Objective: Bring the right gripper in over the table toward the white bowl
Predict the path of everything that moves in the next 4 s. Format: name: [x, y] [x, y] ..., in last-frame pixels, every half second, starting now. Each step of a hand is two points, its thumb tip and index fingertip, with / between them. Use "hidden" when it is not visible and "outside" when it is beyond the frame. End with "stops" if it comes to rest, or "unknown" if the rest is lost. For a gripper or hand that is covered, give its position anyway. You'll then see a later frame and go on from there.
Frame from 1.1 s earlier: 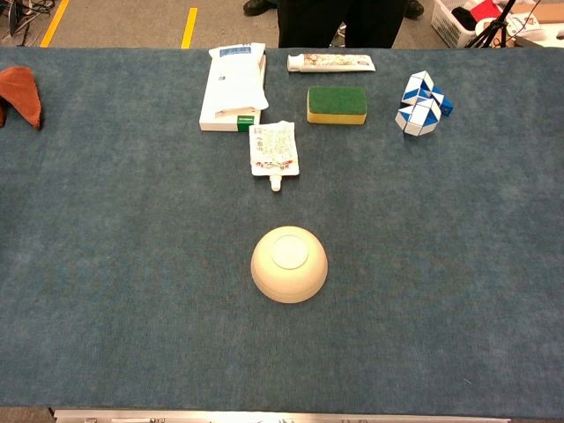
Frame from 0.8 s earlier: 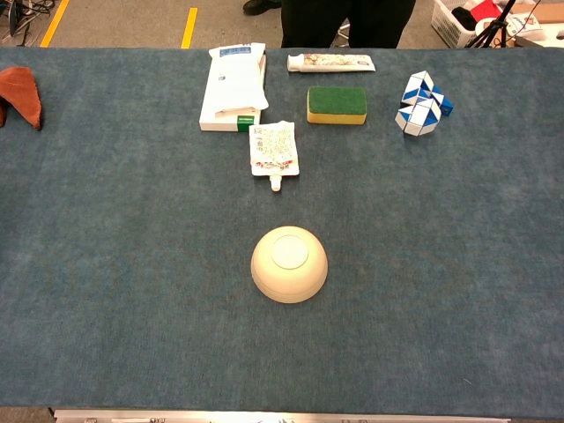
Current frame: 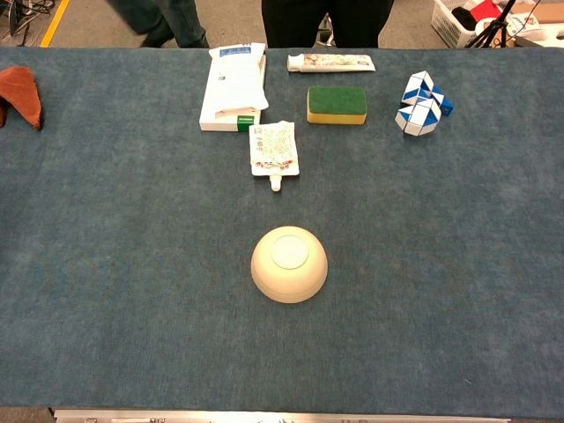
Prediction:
right robot hand: outside outside outside outside outside outside outside [536, 107]/[562, 150] [469, 152]/[551, 199]

